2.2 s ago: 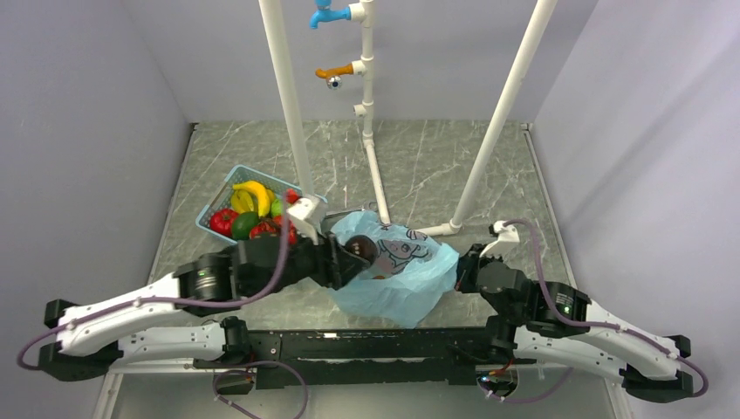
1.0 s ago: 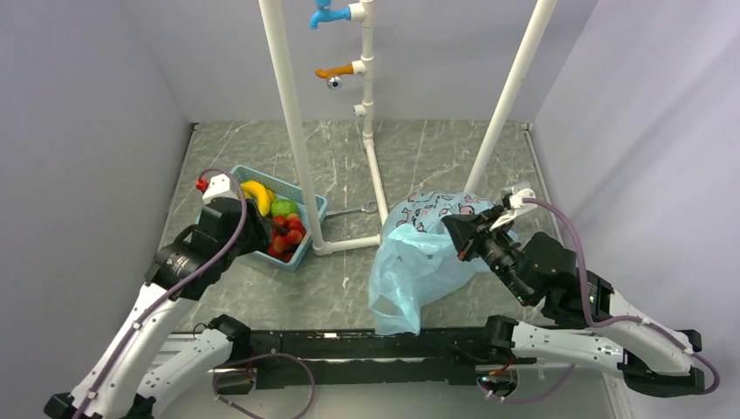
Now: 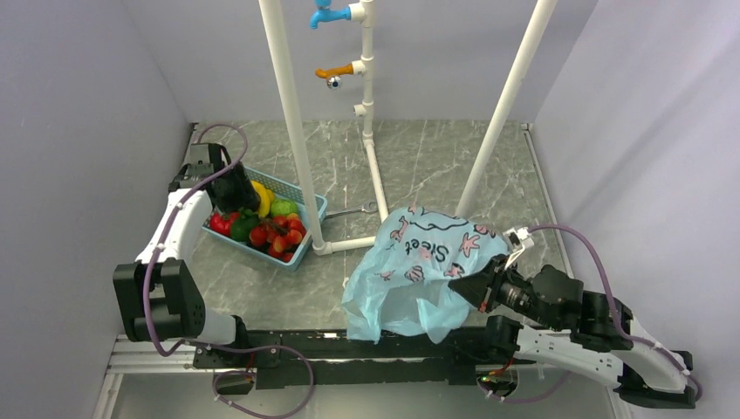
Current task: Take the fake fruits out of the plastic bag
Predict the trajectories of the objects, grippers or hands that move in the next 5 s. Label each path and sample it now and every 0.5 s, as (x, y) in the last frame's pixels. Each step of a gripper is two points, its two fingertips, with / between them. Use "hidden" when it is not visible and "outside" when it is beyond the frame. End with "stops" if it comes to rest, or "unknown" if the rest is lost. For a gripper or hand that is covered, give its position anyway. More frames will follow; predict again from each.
robot's left gripper: (240, 208)/(257, 200) (250, 208)/(265, 200) (239, 211)/(265, 199) (251, 224)/(276, 216) (322, 279)/(334, 284) (399, 291)/(413, 301) (416, 290)/(425, 297) (407, 270)/(417, 275) (403, 264)/(415, 269) (390, 256)/(411, 263) (396, 256)/(418, 263)
robot's right gripper: (450, 281)/(450, 281) (458, 295)/(458, 295) (441, 283)/(442, 283) (453, 285)/(453, 285) (449, 283)/(450, 283) (451, 280)/(451, 280) (448, 277)/(449, 277) (450, 277)/(450, 277) (454, 276)/(454, 276) (436, 281)/(467, 269) (414, 267)/(444, 243)

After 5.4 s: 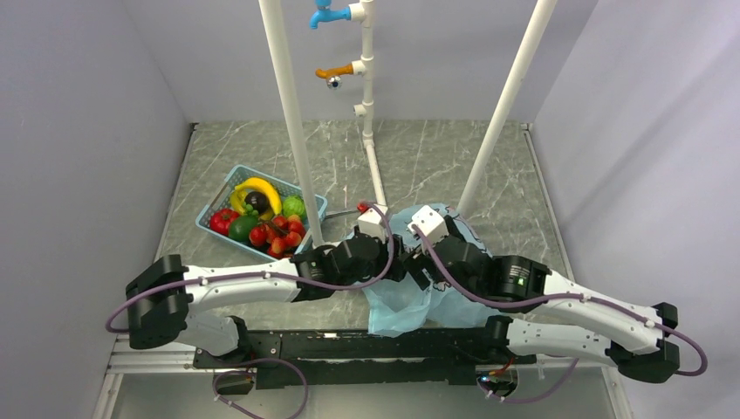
light blue plastic bag: (425, 271) (423, 270) (404, 269) (382, 276) (390, 277) (405, 281) (403, 286) (380, 285) (385, 285) (393, 285) (399, 285)
orange-brown fake fruit: hidden hidden (404, 263) hidden (388, 271) (393, 269) hidden hidden (386, 282) hidden hidden
robot's left gripper: (388, 253)/(411, 261) (371, 255)/(393, 261) (365, 267)/(382, 275) (368, 274)/(388, 282) (361, 272)/(389, 283) (382, 274)/(403, 282) (383, 278)/(405, 287) (362, 272)/(385, 280) (364, 286)/(390, 298) (377, 283)/(403, 293) (387, 284)/(394, 287)
robot's right gripper: (411, 261)/(436, 239) (420, 248)/(420, 248) (377, 235)/(377, 235) (406, 264)/(406, 264) (403, 273)/(403, 273) (405, 273)/(405, 273) (409, 275)/(409, 275) (368, 269)/(369, 269) (389, 265)/(389, 265) (390, 268)/(390, 268) (395, 271)/(395, 271)

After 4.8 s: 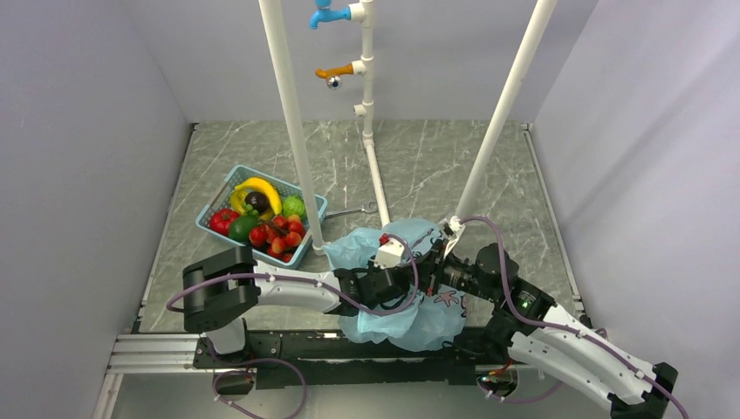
robot's left gripper: (385, 284)/(397, 288) (380, 282)/(380, 282) (376, 290)/(380, 292) (390, 293)/(395, 295) (370, 272)/(377, 273) (359, 278)/(372, 281) (362, 281)/(375, 283) (359, 269)/(374, 271) (374, 273)/(383, 275) (373, 274)/(383, 277) (358, 278)/(375, 281)
robot's right gripper: (395, 270)/(395, 270) (397, 273)/(397, 273) (413, 283)/(434, 275) (386, 304)/(393, 289) (419, 314)/(439, 315) (411, 273)/(439, 273) (375, 299)/(385, 288) (397, 329)/(410, 324) (389, 276)/(419, 269) (402, 283)/(436, 273) (398, 277)/(424, 267)

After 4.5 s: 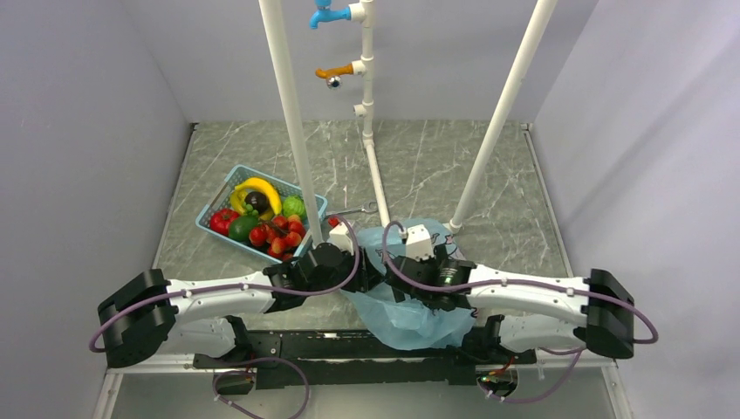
light blue plastic bag: (408, 284) (401, 282) (388, 279) (384, 289) (393, 289) (391, 288) (377, 287) (372, 289) (379, 289) stops
robot's left gripper: (372, 275)/(383, 277) (358, 280)/(374, 282) (359, 281)/(375, 284) (367, 282)/(383, 287) (379, 281)/(399, 288) (371, 272)/(390, 276) (355, 273)/(368, 276) (352, 287)/(375, 293) (351, 278)/(373, 282) (367, 276)/(372, 277) (361, 269)/(383, 273)
robot's right gripper: (401, 284)/(435, 273) (401, 274)/(420, 267) (388, 261)/(388, 261) (377, 275)/(377, 275) (392, 277)/(392, 277) (380, 273)/(380, 273) (363, 267)/(363, 267) (387, 289)/(387, 289) stops

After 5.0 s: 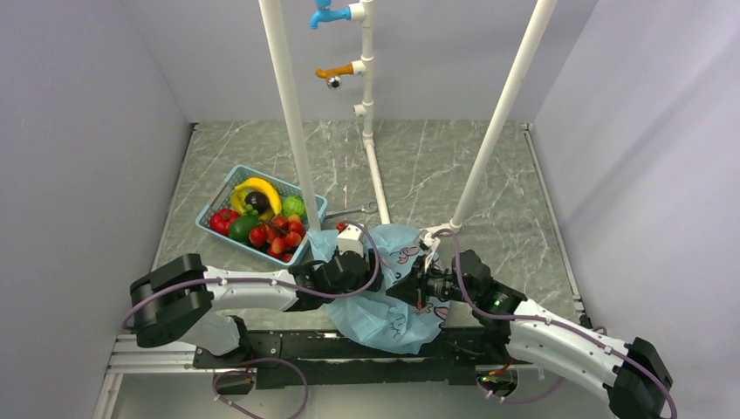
light blue plastic bag: (380, 287) (386, 288) (391, 285) (394, 281) (396, 277) (398, 275) (400, 274) (400, 273) (410, 262) (436, 253) (474, 247)
orange-brown fake fruit: hidden hidden hidden (362, 260) (317, 240) hidden (257, 200) (267, 210) stops
robot's left gripper: (360, 269)/(383, 273) (367, 264)/(387, 267) (371, 265)/(387, 268) (380, 286)/(391, 293) (335, 245)/(348, 252) (241, 223)/(261, 219) (246, 195)/(263, 190) (257, 207)/(279, 202) (253, 204)/(279, 200) (251, 204)/(278, 200) (235, 197)/(268, 195)
robot's right gripper: (386, 291)/(386, 291) (387, 291)/(387, 291) (394, 280)/(394, 280) (401, 267)/(401, 267) (408, 265)/(408, 265) (410, 263)/(410, 263) (413, 260)/(413, 260) (413, 258)/(413, 258) (430, 225)/(430, 225) (511, 208)/(511, 208) (542, 230)/(542, 230)

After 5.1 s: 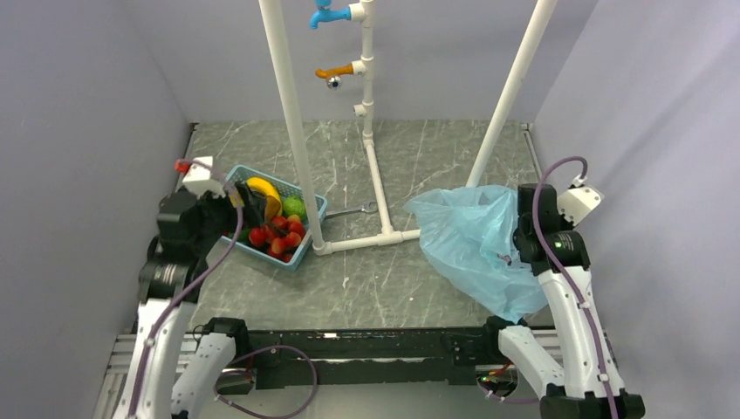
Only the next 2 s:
light blue plastic bag: (480, 247) (493, 256) (503, 256) stops
robot's left gripper: (229, 201)/(264, 199) (222, 225)/(256, 222) (201, 224)/(237, 228) (153, 235)/(194, 253) (130, 253)/(172, 278)
robot's right gripper: (547, 230)/(547, 230) (548, 215)/(558, 224) (526, 189)/(565, 210) (585, 193)/(629, 213) (612, 206)/(657, 222)

